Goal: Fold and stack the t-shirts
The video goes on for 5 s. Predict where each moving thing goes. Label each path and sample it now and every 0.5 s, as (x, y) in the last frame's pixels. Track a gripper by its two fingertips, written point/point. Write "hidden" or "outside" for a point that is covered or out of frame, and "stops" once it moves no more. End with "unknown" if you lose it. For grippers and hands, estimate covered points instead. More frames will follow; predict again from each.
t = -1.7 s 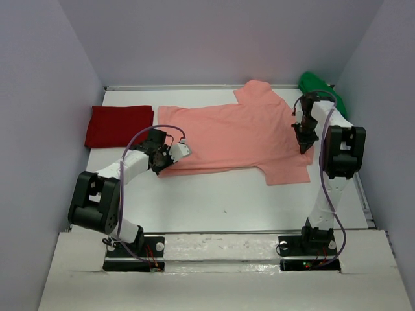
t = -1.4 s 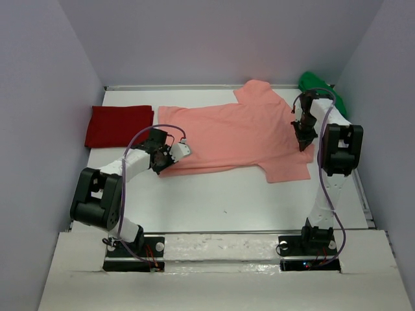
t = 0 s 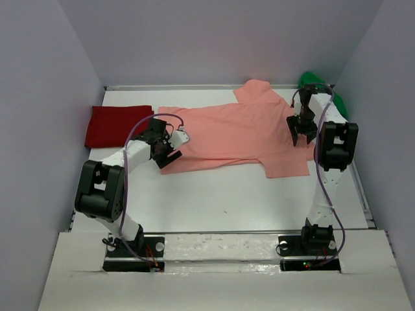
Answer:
robot's left gripper: (156, 146)/(165, 162) (138, 124)/(156, 139) (128, 141)/(148, 152) (127, 143)/(146, 153) (127, 145)/(146, 155) (128, 144)/(147, 155) (129, 144)/(148, 155) (130, 146)/(149, 157) (132, 148)/(150, 159) stops
robot's right gripper: (295, 145)/(308, 143) (301, 149)/(311, 146) (294, 176)/(300, 171) (282, 176)/(287, 170) (288, 171)/(288, 171) (286, 157)/(286, 157) (284, 145)/(284, 145) (281, 128)/(281, 128) (276, 133)/(285, 121) (277, 131)/(288, 119) (283, 138)/(294, 124)

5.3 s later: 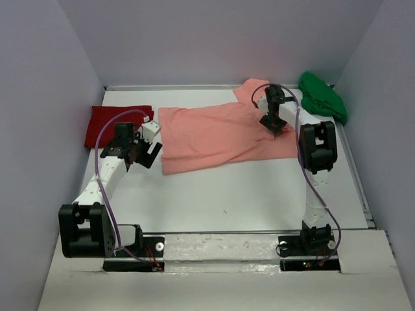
robot's right gripper: (280, 131)/(291, 118) (281, 115)/(293, 101) (283, 120)/(292, 109) (272, 120)/(276, 117) (268, 130)/(272, 127) (268, 135)/(272, 132) (269, 136)/(273, 133) (269, 127)/(273, 124) (266, 126)/(270, 123) (252, 124)/(255, 122) (264, 108)/(264, 108)

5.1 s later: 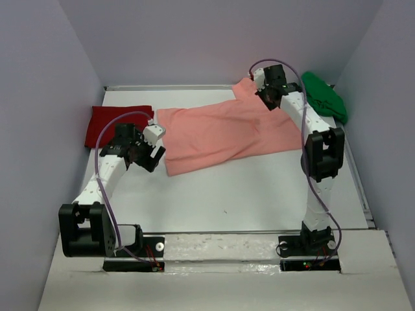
robot's left gripper: (142, 152)/(158, 164) (161, 160)/(166, 166) (162, 160)/(168, 168) (161, 159)/(169, 169) (161, 163)/(171, 176) (164, 169)/(173, 181) (175, 170)/(177, 174) (176, 174)/(177, 174) (176, 173)/(176, 173) (169, 162)/(169, 162) (165, 159)/(165, 159)
robot's right gripper: (273, 104)/(273, 104) (299, 133)/(299, 133) (296, 143)/(296, 143) (307, 145)/(307, 145) (306, 145)/(306, 145) (305, 145)/(305, 145) (305, 145)/(305, 145) (306, 145)/(306, 145) (306, 145)/(306, 145) (308, 145)/(308, 145) (312, 150)/(312, 150)

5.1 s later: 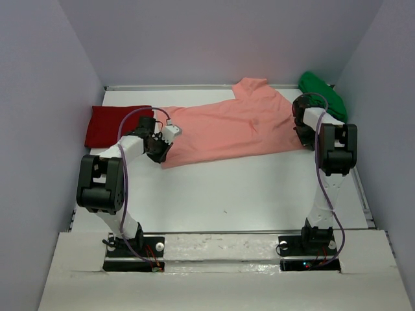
robot's left gripper: (165, 160)/(165, 160) (157, 153)/(170, 165) (143, 141)/(160, 154) (168, 156)/(173, 161) (167, 155)/(172, 160) (167, 157)/(170, 160) (168, 160)/(168, 160) (168, 159)/(168, 159) (163, 148)/(163, 148) stops
robot's right gripper: (312, 150)/(312, 150) (311, 150)/(311, 150) (315, 137)/(315, 137) (302, 143)/(302, 143) (301, 140)/(301, 140) (301, 140)/(301, 140) (302, 140)/(302, 140) (302, 141)/(302, 141) stops

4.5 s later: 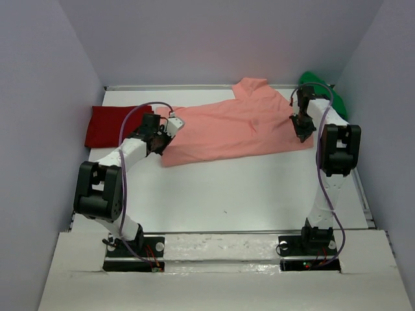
robot's left gripper: (164, 147)/(164, 147) (162, 148)/(162, 148) (148, 137)/(162, 150) (148, 132)/(160, 141) (169, 152)/(169, 152) (172, 158)/(172, 158) (171, 158)/(171, 158) (164, 168)/(164, 168) (158, 171)/(158, 171) (166, 167)/(166, 167) (169, 163)/(169, 163)
robot's right gripper: (302, 141)/(302, 141) (303, 144)/(303, 144) (303, 147)/(303, 147) (305, 144)/(305, 144) (302, 147)/(302, 147) (300, 146)/(300, 146) (300, 148)/(300, 148) (304, 162)/(304, 162) (311, 165)/(311, 165) (305, 154)/(305, 154) (303, 155)/(303, 155)

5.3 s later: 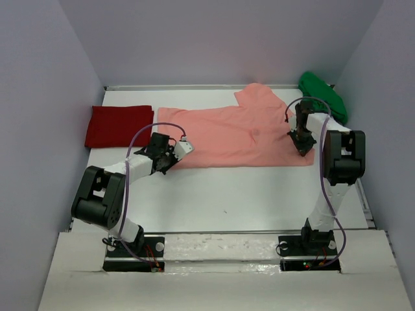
pink t-shirt: (235, 134) (236, 137) (235, 145) (233, 150) stops
robot's left gripper: (168, 165)/(168, 165) (166, 168)/(166, 168) (162, 180)/(162, 180) (161, 186)/(161, 186) (161, 166)/(161, 166) (152, 127)/(163, 139) (156, 123)/(171, 131) (152, 126)/(167, 132) (150, 127)/(166, 134) stops
robot's right gripper: (303, 155)/(303, 155) (305, 161)/(305, 161) (307, 169)/(307, 169) (309, 180)/(309, 180) (314, 159)/(314, 159) (304, 130)/(318, 125) (289, 107)/(298, 106) (278, 118)/(284, 118) (275, 116)/(282, 115) (272, 112)/(278, 110) (270, 114)/(276, 112)

